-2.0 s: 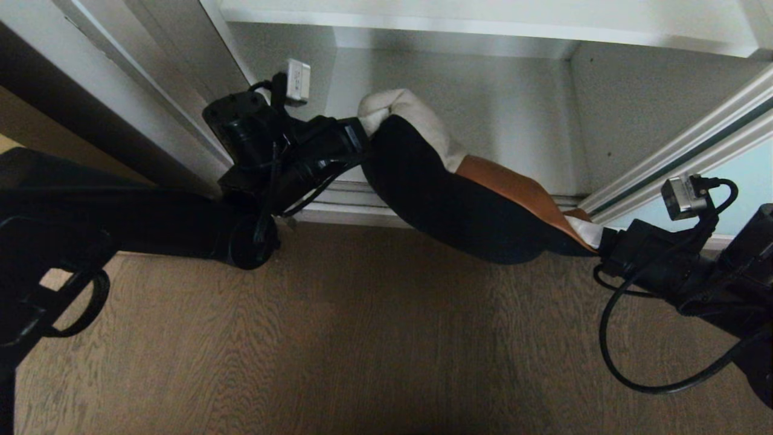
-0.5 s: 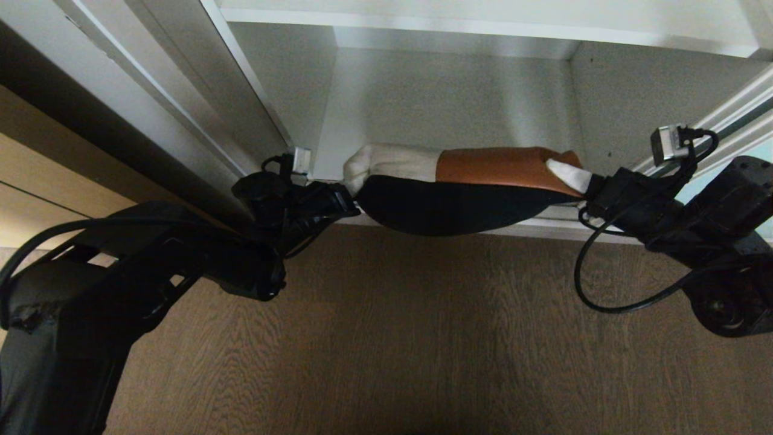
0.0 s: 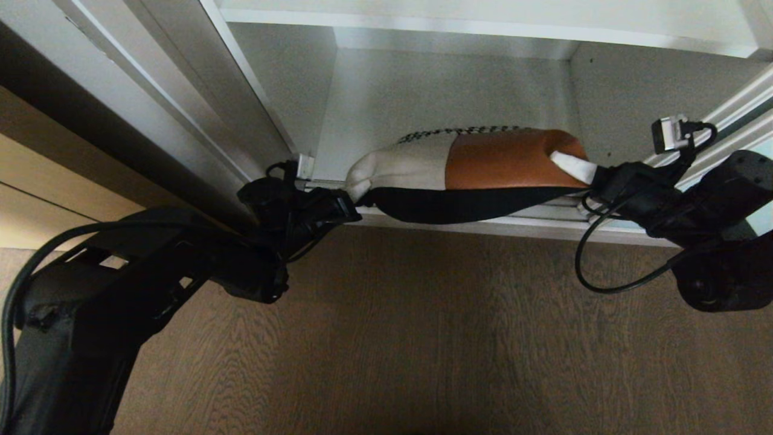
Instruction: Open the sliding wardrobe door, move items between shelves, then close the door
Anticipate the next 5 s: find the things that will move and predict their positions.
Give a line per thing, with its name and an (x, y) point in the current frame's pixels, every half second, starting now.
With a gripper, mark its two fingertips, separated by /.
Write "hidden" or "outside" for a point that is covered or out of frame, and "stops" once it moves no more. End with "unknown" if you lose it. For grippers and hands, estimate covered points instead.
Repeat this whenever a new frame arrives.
patchwork houndstooth cushion: (467, 176) (455, 175) (454, 178) (454, 181) (453, 181) (452, 179) (451, 177) (450, 174) stops
light blue sliding wardrobe door: (725, 181) (725, 181) (725, 181) (727, 185) (746, 237) (758, 264) stops
robot's left gripper: (362, 180)/(364, 180) (359, 194)/(361, 194) (362, 215)/(363, 215) (362, 217)/(364, 217) (363, 217)/(365, 217) (363, 215)/(365, 215) (355, 212)/(357, 212) (353, 207)/(355, 207) (354, 211)/(355, 211) (345, 210)/(364, 207) (344, 213)/(369, 209)
robot's right gripper: (559, 150)/(559, 151) (530, 216)/(531, 216) (523, 231)/(524, 232) (522, 232)/(523, 233) (524, 229)/(525, 230) (524, 228)/(525, 229) (522, 230)/(523, 231) (522, 228)/(523, 229) (522, 217)/(523, 218) (520, 215)/(526, 220) (522, 215)/(530, 221)

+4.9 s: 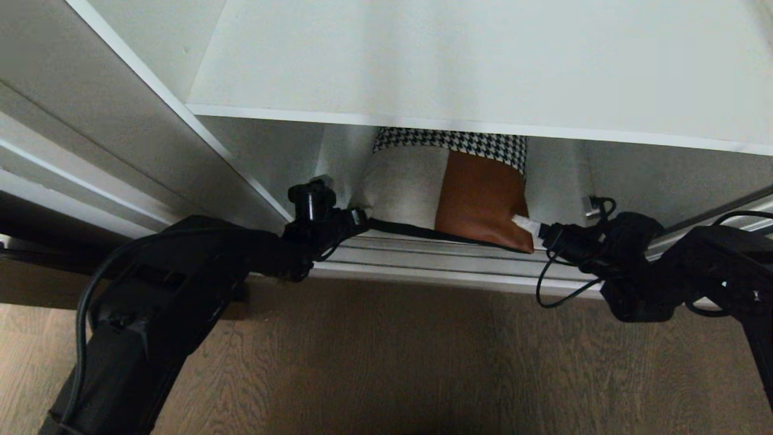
robot's left gripper: (342, 213)/(370, 208) (356, 205)/(357, 205) (362, 219)/(363, 219) (361, 206)/(362, 206) (354, 212)/(355, 212) (354, 211)/(354, 211) (352, 207)/(356, 206) (336, 193)/(362, 190) (335, 194)/(370, 192) (337, 185)/(366, 183) (352, 184)/(352, 184)
robot's right gripper: (520, 214)/(530, 221) (532, 220)/(533, 220) (537, 223)/(537, 223) (531, 228)/(532, 228) (526, 218)/(526, 218) (523, 206)/(524, 206) stops

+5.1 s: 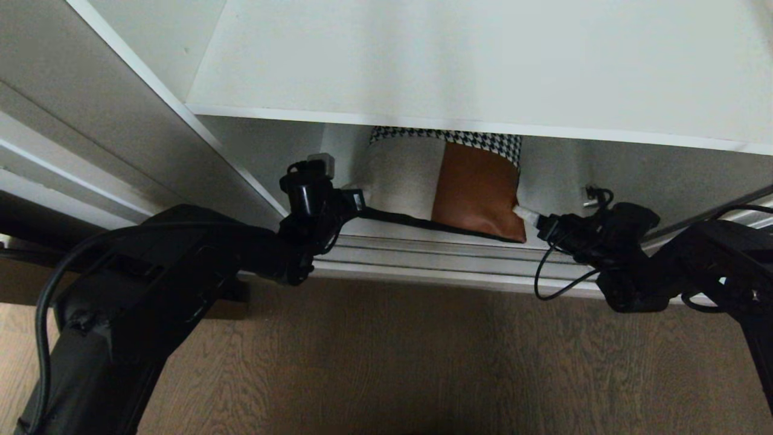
patchwork houndstooth cushion: (442, 163) (442, 163) (442, 163) (442, 163) (441, 156) (438, 130) (435, 111) stops
light blue sliding wardrobe door: (758, 266) (758, 266) (758, 266) (758, 266) (754, 255) (739, 216) (727, 188) (725, 181) stops
robot's left gripper: (352, 185)/(352, 185) (352, 188)/(353, 188) (351, 183)/(352, 183) (353, 185)/(353, 185) (352, 180)/(353, 180) (354, 181)/(354, 181) (353, 179)/(354, 179) (345, 170)/(346, 170) (293, 146)/(294, 146) (174, 169)/(176, 169) outside
robot's right gripper: (521, 205)/(530, 208) (527, 203)/(542, 206) (535, 205)/(545, 207) (545, 205)/(545, 205) (544, 202)/(545, 202) (544, 204)/(545, 204) (544, 203)/(545, 203) (552, 197)/(553, 197) (584, 218)/(585, 218) (668, 235)/(668, 235) outside

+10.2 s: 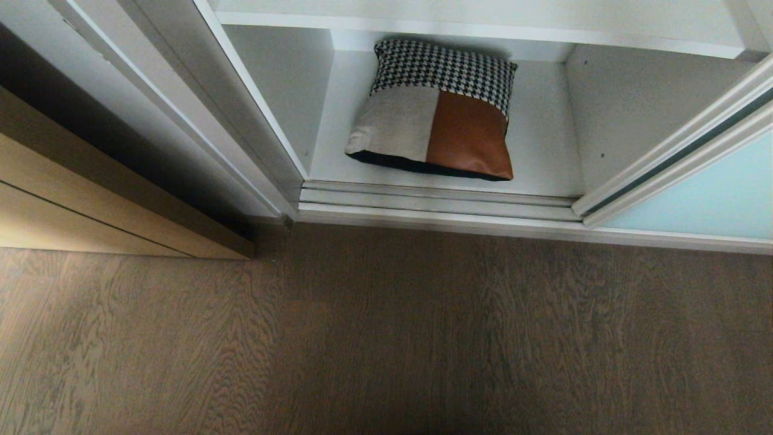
light blue sliding wardrobe door: (725, 181) (725, 181) (725, 181) (725, 181) (725, 181) (725, 181) (722, 180) (711, 172) (695, 158) (677, 138) (662, 129)

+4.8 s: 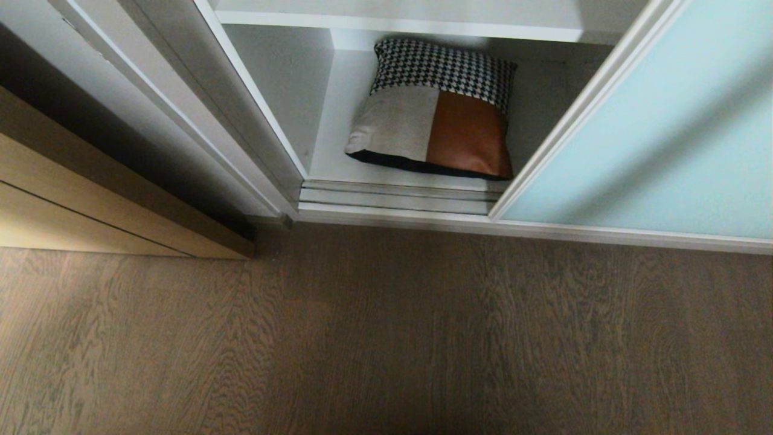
light blue sliding wardrobe door: (667, 130) (655, 127) (652, 126) (650, 126) (649, 126) (635, 122) (619, 118) (586, 112) (553, 107) (527, 103) (506, 99)

